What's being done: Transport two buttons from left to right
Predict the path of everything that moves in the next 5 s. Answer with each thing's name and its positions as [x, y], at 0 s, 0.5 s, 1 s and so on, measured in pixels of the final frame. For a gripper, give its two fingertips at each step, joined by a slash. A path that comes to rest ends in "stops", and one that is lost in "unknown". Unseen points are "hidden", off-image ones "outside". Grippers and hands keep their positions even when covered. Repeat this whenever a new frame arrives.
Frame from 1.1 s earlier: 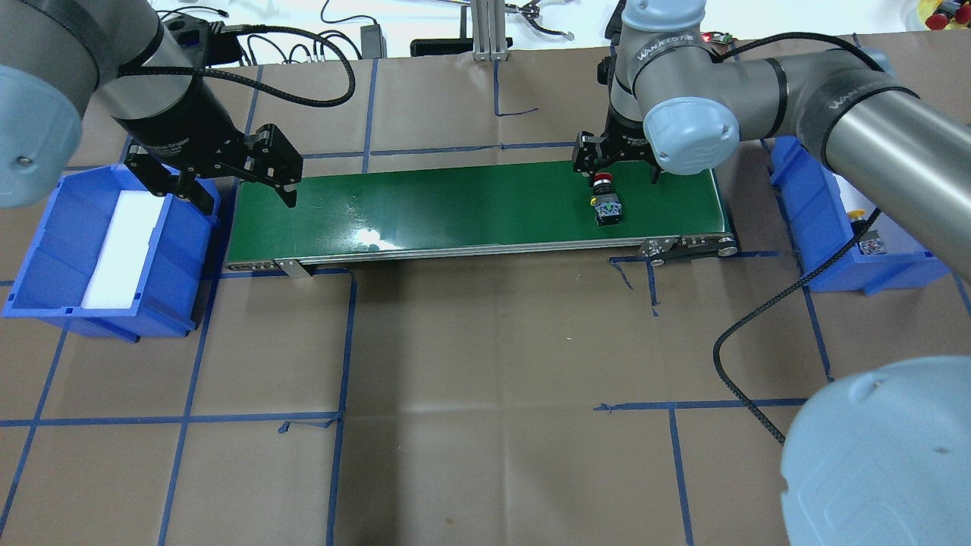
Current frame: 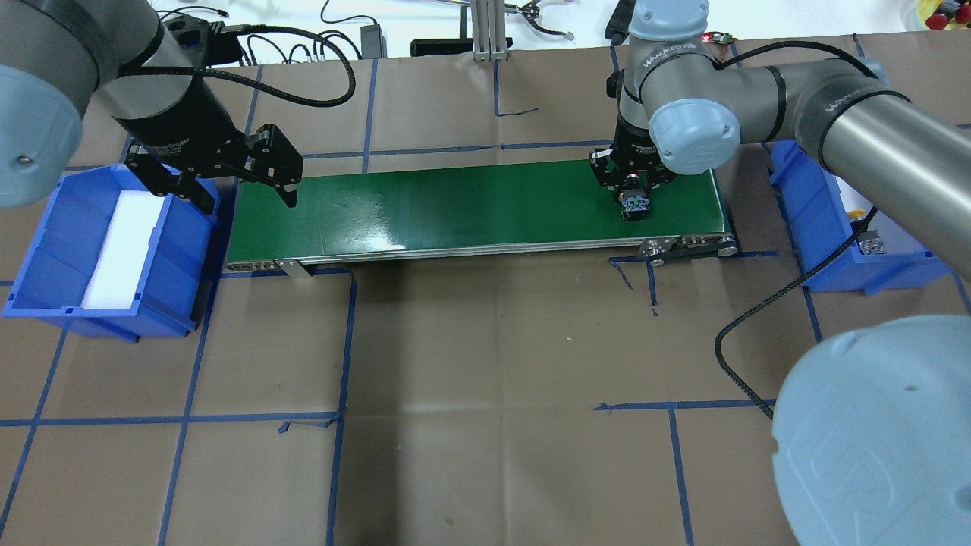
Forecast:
red-capped push button: [633, 194] [674, 176] [904, 98] [883, 130] [865, 155] [848, 174] stops
robot's right gripper: [626, 185]/[652, 185] [737, 99]/[767, 97] [882, 93]/[912, 87] [863, 136]/[889, 131] [838, 168]/[863, 165] [832, 173]/[862, 169] [840, 150]/[898, 142] [868, 91]/[939, 82] [730, 91]/[804, 76] [658, 148]/[736, 136] [657, 189]/[738, 179]

